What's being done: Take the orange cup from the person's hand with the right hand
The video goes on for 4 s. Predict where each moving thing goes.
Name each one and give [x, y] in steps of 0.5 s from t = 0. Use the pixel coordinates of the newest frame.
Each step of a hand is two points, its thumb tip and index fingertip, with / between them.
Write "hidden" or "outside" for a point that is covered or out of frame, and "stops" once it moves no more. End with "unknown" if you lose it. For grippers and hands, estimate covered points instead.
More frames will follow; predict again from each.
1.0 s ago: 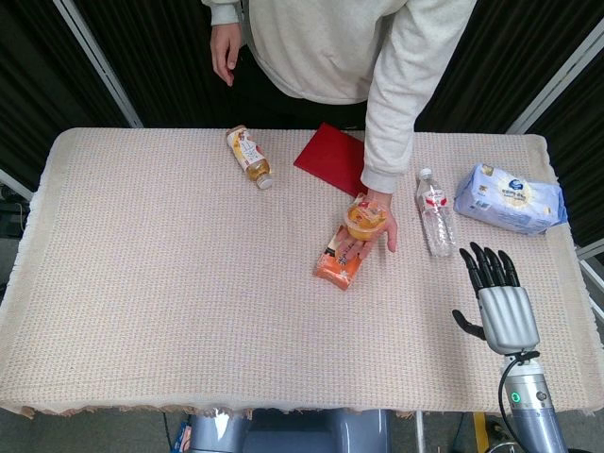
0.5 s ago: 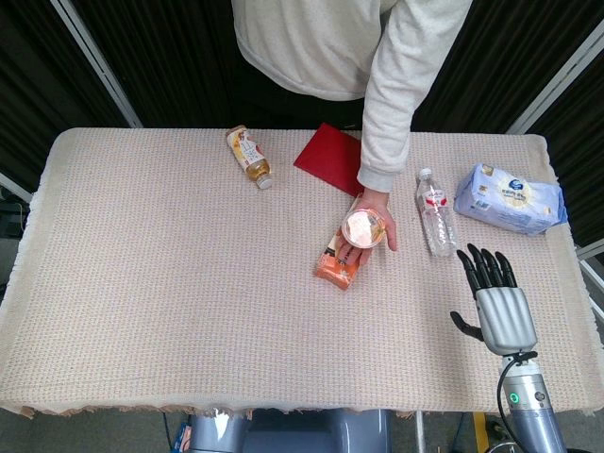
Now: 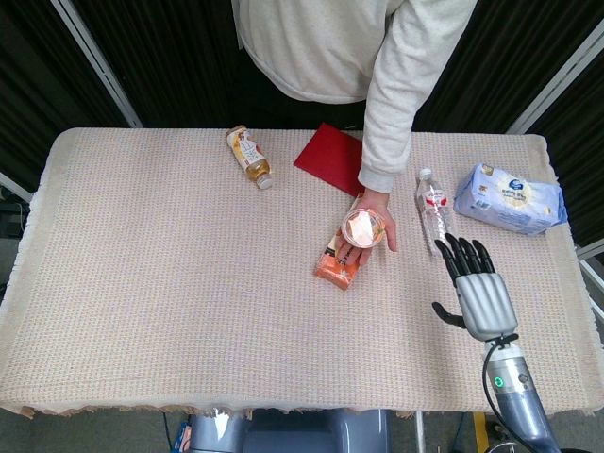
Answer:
orange jelly cup: [364, 227] [364, 226] [360, 227] [360, 227] [357, 227] [358, 232] [402, 265] [425, 310] [420, 320]
right robot hand: [434, 304]/[437, 242] [389, 261]/[384, 205] [366, 248]/[360, 191] [367, 256]/[359, 201] [364, 253]/[358, 203] [366, 254]/[357, 207] [407, 289]/[400, 240] [427, 334]/[420, 283] [423, 344]/[414, 285]
human hand on the left: outside [243, 49]/[245, 56] [241, 53]/[246, 62] [242, 55]/[247, 64] stops

